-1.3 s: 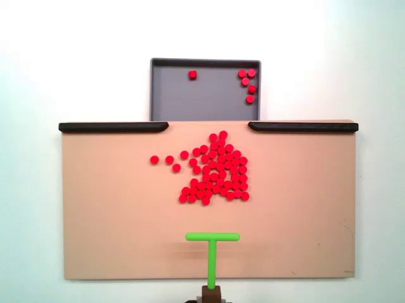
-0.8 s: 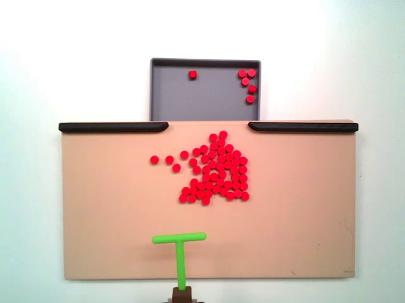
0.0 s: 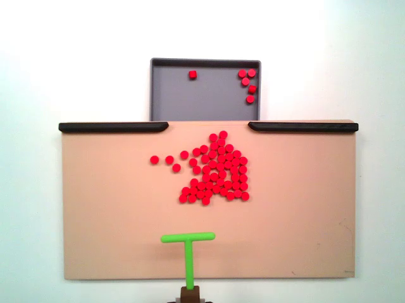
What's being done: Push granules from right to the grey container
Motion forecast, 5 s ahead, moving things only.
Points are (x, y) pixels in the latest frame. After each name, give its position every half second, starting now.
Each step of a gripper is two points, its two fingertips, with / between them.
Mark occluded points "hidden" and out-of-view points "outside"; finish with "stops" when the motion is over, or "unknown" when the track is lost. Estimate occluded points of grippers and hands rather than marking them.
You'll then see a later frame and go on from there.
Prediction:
green T-shaped pusher: (189, 264) (190, 264) (194, 266) (265, 256) (321, 235) (312, 200) (301, 180) (290, 177) (283, 173) (272, 169) (269, 161)
robot gripper: (175, 302)/(206, 302) (176, 302)/(206, 302) (184, 302)/(214, 301) (273, 287)/(294, 272) (344, 261)/(357, 233) (336, 223)/(346, 196) (325, 200)/(333, 172) (313, 196)/(321, 169) (306, 191)/(313, 163) (295, 186)/(301, 159) (290, 179)/(297, 152)

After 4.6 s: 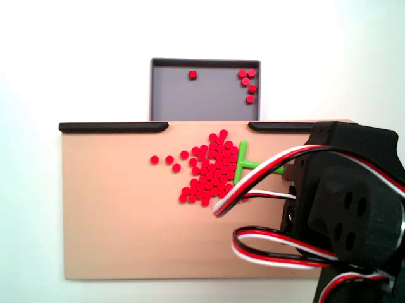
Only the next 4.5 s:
green T-shaped pusher: (270, 169) (268, 160) (264, 151) (253, 143) (251, 136) (242, 106) (221, 216) (213, 260) stops
robot gripper: (292, 186)/(299, 158) (290, 177)/(296, 150) (278, 173)/(290, 148) (265, 167)/(281, 145) (257, 162)/(278, 143) (235, 145)/(265, 135) (208, 254)/(239, 252) (197, 297)/(228, 299) stops

